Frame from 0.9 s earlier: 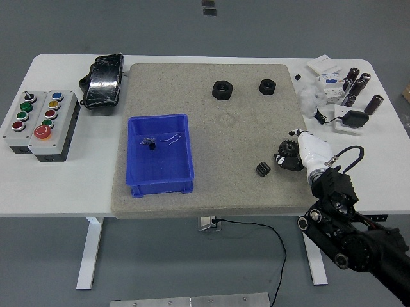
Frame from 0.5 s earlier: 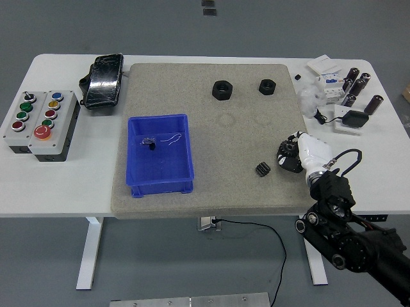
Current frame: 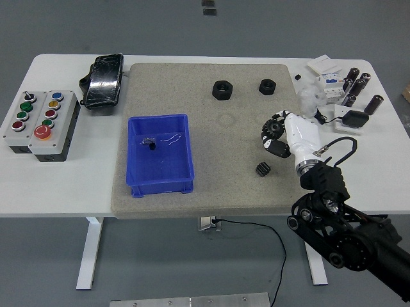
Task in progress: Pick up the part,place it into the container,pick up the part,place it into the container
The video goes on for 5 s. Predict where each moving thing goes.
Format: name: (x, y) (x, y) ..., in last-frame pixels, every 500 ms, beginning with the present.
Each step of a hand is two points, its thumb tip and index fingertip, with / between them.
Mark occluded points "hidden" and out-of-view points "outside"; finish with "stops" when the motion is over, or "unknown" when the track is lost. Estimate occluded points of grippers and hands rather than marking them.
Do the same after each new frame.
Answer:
large black gear: (273, 129) (179, 134) (163, 157) (158, 169) stops
small black gear: (263, 169) (263, 169) (263, 169) (263, 169) (263, 169) (263, 169) (263, 168) (252, 150) (188, 130) hidden (169, 177)
white and black robot hand: (263, 134)/(271, 120) (174, 143)/(177, 122) (157, 164)/(160, 141) (174, 148)/(188, 107) (219, 163)/(230, 129) (248, 174)/(257, 147) (256, 170)/(261, 158) (247, 151)/(250, 143) (186, 136)/(184, 125) (158, 168)/(158, 151) (164, 140)/(165, 125)

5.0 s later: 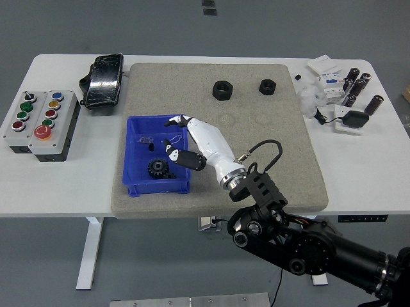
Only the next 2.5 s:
white and black robot hand: (164, 140)/(165, 125) (250, 97)/(253, 82) (343, 102)/(346, 83) (389, 92)/(398, 78) (400, 94)/(409, 79) (402, 94)/(409, 81)

